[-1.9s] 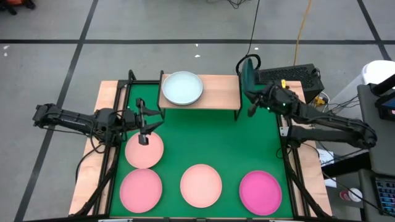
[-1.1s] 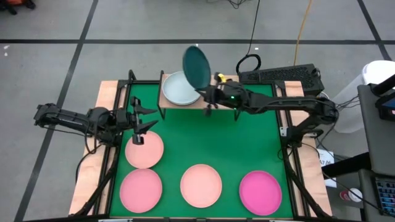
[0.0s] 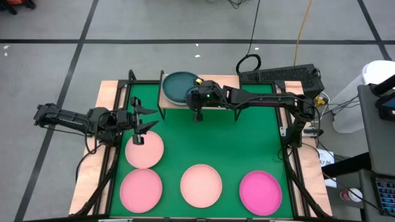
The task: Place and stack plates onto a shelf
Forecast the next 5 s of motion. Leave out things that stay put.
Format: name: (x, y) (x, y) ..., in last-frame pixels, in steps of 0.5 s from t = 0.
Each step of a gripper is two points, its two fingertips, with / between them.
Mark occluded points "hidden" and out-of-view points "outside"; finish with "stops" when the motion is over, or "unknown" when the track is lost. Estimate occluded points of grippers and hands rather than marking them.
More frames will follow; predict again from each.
robot's left gripper: (157, 111)/(158, 121) (158, 112)/(158, 122) (158, 112)/(159, 122) (162, 114)/(162, 124) (168, 124)/(168, 133) (166, 141)/(166, 150) (160, 159)/(160, 167) (142, 167)/(142, 175) (132, 170)/(133, 177) (153, 193)/(151, 202) (151, 207)/(151, 217)
robot's right gripper: (183, 100)/(183, 97) (183, 102)/(183, 99) (192, 120)/(192, 116) (206, 141)/(205, 137) (223, 141)/(224, 137) (230, 138)/(230, 134) stops

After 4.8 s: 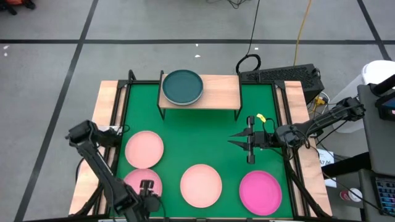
pink plate: (141, 191) (140, 187) (139, 187) (148, 189) (174, 155) (203, 116) (221, 88) (226, 86) (223, 86) (220, 83) (220, 84)
robot's left gripper: (154, 201)/(152, 211) (144, 204)/(145, 213) (143, 206)/(144, 210) (148, 215)/(148, 216) (169, 178)/(169, 178) (195, 132)/(195, 132) (208, 103)/(208, 103) (213, 102)/(213, 102) (209, 99)/(209, 100) (207, 98)/(206, 99) (207, 94)/(205, 97)
robot's right gripper: (229, 140)/(229, 136) (225, 142)/(225, 138) (224, 143)/(224, 139) (224, 143)/(224, 139) (237, 154)/(236, 150) (247, 159)/(246, 154) (249, 159)/(248, 154) (249, 158)/(249, 154) stops

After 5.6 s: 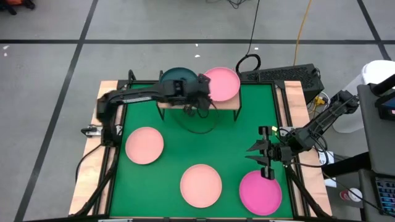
peach plate: (201, 186) (201, 186) (201, 186) (201, 186) (201, 186) (201, 185) (200, 184) (198, 183) (200, 181) (204, 169) (215, 131)
robot's left gripper: (205, 93)/(203, 97) (182, 106)/(182, 112) (173, 124)/(173, 130) (172, 129)/(173, 134) stops
robot's right gripper: (248, 156)/(247, 151) (245, 156)/(245, 152) (233, 149)/(233, 146) (216, 170)/(215, 166) (219, 187)/(215, 180) (220, 190)/(217, 183) (219, 191)/(215, 184) (218, 189)/(215, 184) (216, 190)/(214, 185) (214, 186)/(214, 186) (215, 160)/(215, 160)

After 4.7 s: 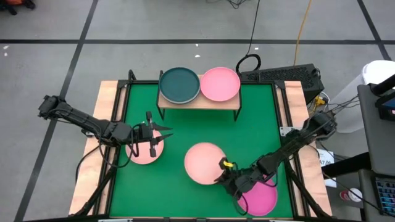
peach plate: (206, 163) (222, 110) (223, 75) (220, 79) stops
peach plate: (144, 146) (144, 146) (144, 146) (144, 146) (144, 146) (144, 146) (144, 146) (144, 146) (145, 145) (149, 142) (171, 133)
robot's left gripper: (172, 129)/(173, 134) (172, 129)/(173, 134) (172, 127)/(173, 132) (172, 126)/(173, 131) (173, 127)/(173, 132) (172, 129)/(173, 134) (154, 142)/(155, 146) (153, 156)/(153, 160) (153, 159)/(153, 163) (152, 160)/(153, 161) (163, 163)/(163, 164)
robot's right gripper: (213, 182)/(213, 182) (218, 130)/(218, 130) (217, 94)/(217, 94) (216, 95)/(216, 95) (216, 95)/(216, 92) (224, 95)/(226, 91) (229, 113)/(229, 108) (230, 116)/(230, 111) stops

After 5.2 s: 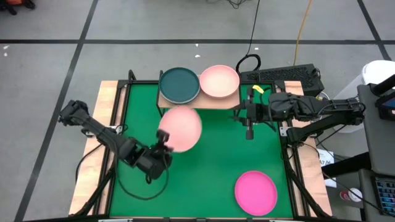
peach plate: (180, 129) (206, 80) (215, 71) (222, 74) (219, 78) stops
robot's left gripper: (172, 149)/(172, 150) (196, 101)/(196, 102) (203, 90)/(203, 90) (209, 89)/(209, 90) (210, 88)/(209, 91) (209, 89)/(208, 91) (190, 87)/(189, 90) (168, 124)/(168, 124) (169, 138)/(169, 138) (171, 141)/(171, 141) (171, 141)/(171, 141)
robot's right gripper: (226, 116)/(226, 110) (228, 110)/(228, 104) (245, 94)/(247, 88) (245, 95)/(246, 89) (244, 96)/(245, 91) (244, 97)/(245, 91) (242, 111)/(243, 106) (235, 150)/(234, 146) (245, 169)/(244, 165) (249, 173)/(249, 169) (244, 197)/(243, 193)

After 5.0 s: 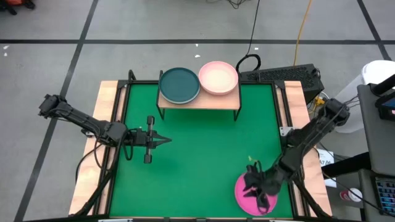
magenta plate: (256, 193) (256, 193) (256, 187) (255, 176) (252, 158) (234, 126) (223, 91) (220, 67) (217, 71) (218, 76) (218, 75)
robot's left gripper: (171, 141)/(171, 141) (171, 141)/(171, 141) (172, 141)/(172, 141) (172, 141)/(172, 141) (172, 142)/(172, 142) (172, 141)/(172, 141) (172, 141)/(172, 141) (173, 115)/(173, 115) (170, 99)/(170, 99) (170, 99)/(170, 99) (162, 95)/(162, 96)
robot's right gripper: (244, 197)/(243, 193) (245, 216)/(244, 212) (247, 211)/(247, 207) (251, 200)/(252, 200) (253, 178)/(253, 178) (235, 145)/(235, 145) (220, 111)/(220, 111) (216, 87)/(216, 87) (217, 88)/(217, 88) (219, 91)/(219, 88) (231, 86)/(232, 81)

